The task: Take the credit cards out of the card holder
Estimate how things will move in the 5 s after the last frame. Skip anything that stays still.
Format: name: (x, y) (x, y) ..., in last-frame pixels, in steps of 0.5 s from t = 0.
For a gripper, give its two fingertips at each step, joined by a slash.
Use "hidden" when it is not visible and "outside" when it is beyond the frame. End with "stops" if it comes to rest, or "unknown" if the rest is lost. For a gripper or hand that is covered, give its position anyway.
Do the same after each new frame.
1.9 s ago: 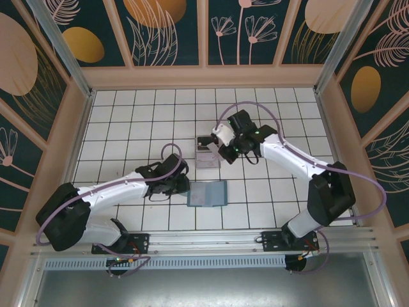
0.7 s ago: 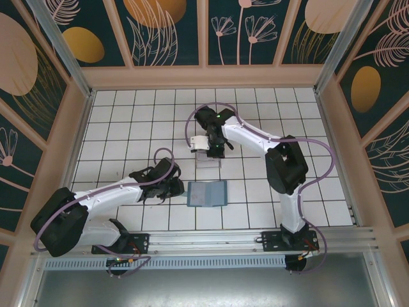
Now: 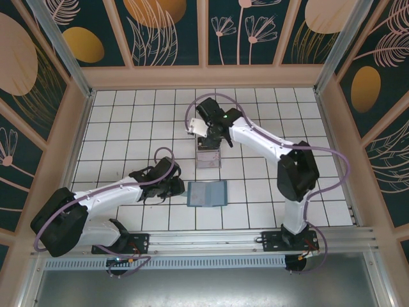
robot's left gripper: (177, 187)/(181, 188) (174, 183)/(177, 184) (170, 182)/(174, 182) (170, 182)/(173, 182) (170, 181)/(174, 182) (178, 185)/(181, 186) (192, 191)/(195, 191) (207, 184)/(209, 185) (223, 185)/(226, 186) (217, 180)/(219, 181) (196, 182)/(198, 183)
robot's right gripper: (206, 140)/(207, 134) (195, 162)/(199, 160) (188, 189)/(198, 186) (191, 194)/(200, 190) (195, 192)/(195, 191) (197, 190)/(197, 190) (197, 189)/(198, 189) (214, 172)/(218, 172) (225, 167)/(230, 167) (220, 169)/(225, 169) (206, 179)/(209, 179)

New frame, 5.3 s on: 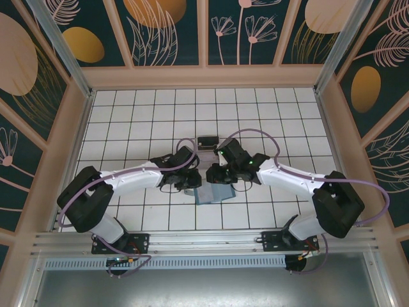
blue card holder: (214, 190) (214, 190) (214, 190) (212, 189) (199, 188) (201, 188) stops
pale pink credit card: (205, 191) (205, 191) (205, 191) (203, 191) (190, 191) (192, 191) stops
robot's left gripper: (196, 183)/(198, 183) (179, 186)/(182, 187) (176, 187)/(179, 187) (176, 186)/(179, 186) (179, 180)/(182, 181) (186, 187)/(189, 187) (196, 187)/(198, 187) (208, 182)/(210, 182) (212, 183)/(214, 184) (205, 174)/(207, 175) (188, 189)/(190, 190)
robot's right gripper: (205, 179)/(209, 179) (198, 189)/(204, 187) (197, 193)/(204, 190) (199, 191)/(199, 191) (192, 185)/(192, 185) (195, 186)/(195, 186) (198, 182)/(203, 183) (220, 165)/(226, 167) (226, 170)/(233, 172) (212, 171)/(218, 172) (194, 176)/(198, 176)

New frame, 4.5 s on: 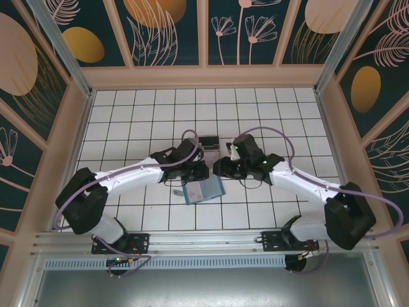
pale pink credit card: (194, 190) (195, 190) (195, 190) (195, 190) (196, 190) (196, 190) (197, 190) (199, 189) (198, 189) (198, 189) (206, 183)
robot's left gripper: (204, 175)/(206, 175) (188, 189)/(190, 190) stops
robot's right gripper: (211, 171)/(218, 172) (194, 176)/(198, 176) (196, 186)/(200, 186) (198, 189)/(200, 189) (199, 189)/(201, 189) (200, 189)/(201, 190) (203, 189)/(203, 189) (204, 189)/(205, 189) (201, 189)/(203, 190) (202, 190)/(202, 190) (211, 187)/(211, 187)

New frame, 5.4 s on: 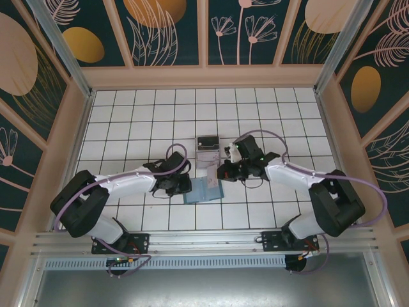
pale pink credit card: (213, 177) (212, 151) (208, 153) (208, 158) (208, 160) (208, 160) hidden hidden hidden hidden (208, 160)
robot's left gripper: (186, 188)/(189, 188) (186, 180)/(188, 181) (185, 179)/(187, 180) (183, 181)/(185, 181) (180, 180)/(183, 181) (174, 180)/(180, 182) (169, 192)/(171, 193) (171, 194)/(171, 194) (171, 193)/(171, 194) (171, 194)/(171, 194) (152, 165)/(174, 169)
robot's right gripper: (215, 176)/(215, 176) (216, 151)/(217, 151) (215, 150)/(215, 150) (211, 152)/(211, 152) (210, 158)/(209, 150) (205, 148)/(207, 138) (195, 170)/(201, 167) (183, 190)/(194, 185) (194, 186)/(195, 185) (194, 180)/(202, 178) (212, 151)/(233, 150)

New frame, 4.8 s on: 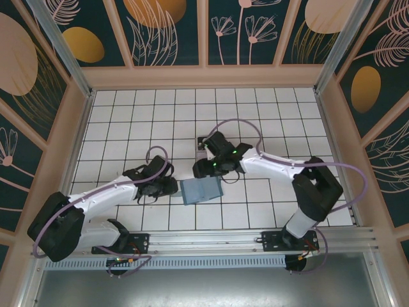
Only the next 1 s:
robot's left gripper: (163, 186)/(173, 188) (127, 142)/(151, 145) (103, 152)/(125, 152)
robot's right gripper: (195, 173)/(207, 170) (257, 135)/(279, 137) (277, 143)/(299, 146)

